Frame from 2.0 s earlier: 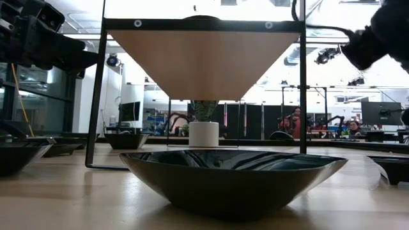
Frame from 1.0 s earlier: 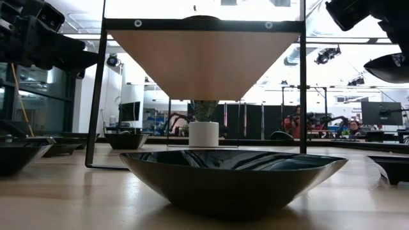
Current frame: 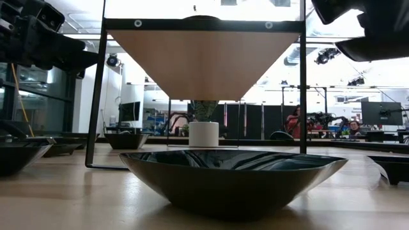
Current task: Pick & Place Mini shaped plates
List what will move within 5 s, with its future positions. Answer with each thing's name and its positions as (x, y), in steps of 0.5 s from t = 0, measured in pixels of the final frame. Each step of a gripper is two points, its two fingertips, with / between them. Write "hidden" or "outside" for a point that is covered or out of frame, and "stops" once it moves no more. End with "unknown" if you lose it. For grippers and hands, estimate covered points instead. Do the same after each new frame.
black oval plate: (373, 49) (355, 20) (307, 5) (268, 3) (243, 2) (214, 3) hidden hidden hidden (215, 2) (214, 2)
robot's right gripper: (380, 46)/(380, 46) (359, 23)/(359, 23) (308, 11)/(308, 11) (264, 1)/(264, 1) outside (210, 18)/(210, 18) (215, 2)/(215, 2) outside outside outside (267, 0)/(267, 0)

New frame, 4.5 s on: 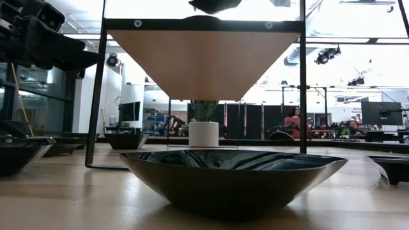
black oval plate: (215, 2) (214, 2) (213, 2) (197, 4) (195, 12) (194, 15) (195, 19) (194, 23) stops
robot's right gripper: outside (267, 0)/(267, 0) (238, 9)/(238, 9) (219, 10)/(219, 10) (230, 18)/(230, 18) (228, 23)/(228, 23) (226, 20)/(228, 22) (226, 18)/(231, 22) (270, 6)/(277, 12) outside outside

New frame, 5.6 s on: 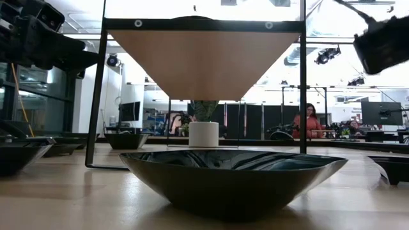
black square plate: (399, 170) (399, 170) (399, 170) (398, 171) (398, 171) (398, 171) (398, 171) (398, 171) (397, 157) (396, 123) (394, 88)
robot's right gripper: outside outside outside outside outside/(408, 158) outside outside outside outside outside outside

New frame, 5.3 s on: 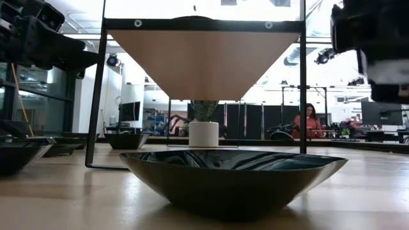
black square plate: (394, 68) (354, 17) hidden hidden hidden hidden hidden hidden hidden hidden hidden
robot's right gripper: (401, 80)/(401, 81) (347, 17)/(347, 18) outside (243, 23)/(243, 24) (227, 49)/(228, 50) (234, 61)/(235, 62) (231, 64)/(233, 65) (229, 56)/(234, 61) (237, 48)/(241, 54) (275, 12)/(279, 21) outside

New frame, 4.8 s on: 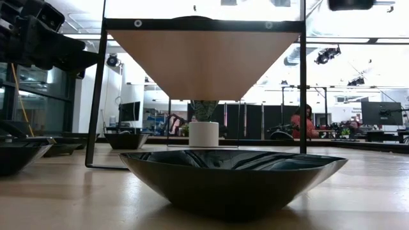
black oval plate: (233, 182) (233, 182) (233, 182) (233, 182) (234, 182) (231, 182) (220, 166) (207, 145) (193, 110) (182, 68) hidden
robot's right gripper: outside outside outside/(376, 107) (348, 141)/(314, 127) (333, 168)/(301, 150) (324, 168)/(294, 151) (320, 174)/(294, 159) (295, 160)/(294, 160) (263, 102)/(263, 102) (245, 36)/(245, 36) outside

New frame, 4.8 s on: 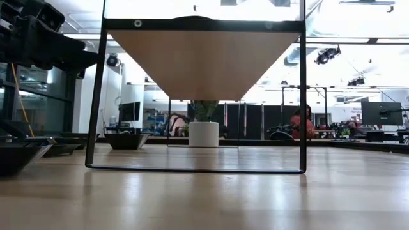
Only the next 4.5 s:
black oval plate: hidden hidden hidden hidden (214, 0) (211, 2) (196, 9) (192, 15) (193, 16) (195, 21)
robot's right gripper: outside outside outside outside outside outside (220, 9)/(220, 9) (223, 15)/(223, 15) (225, 13)/(225, 13) (223, 16)/(221, 15)

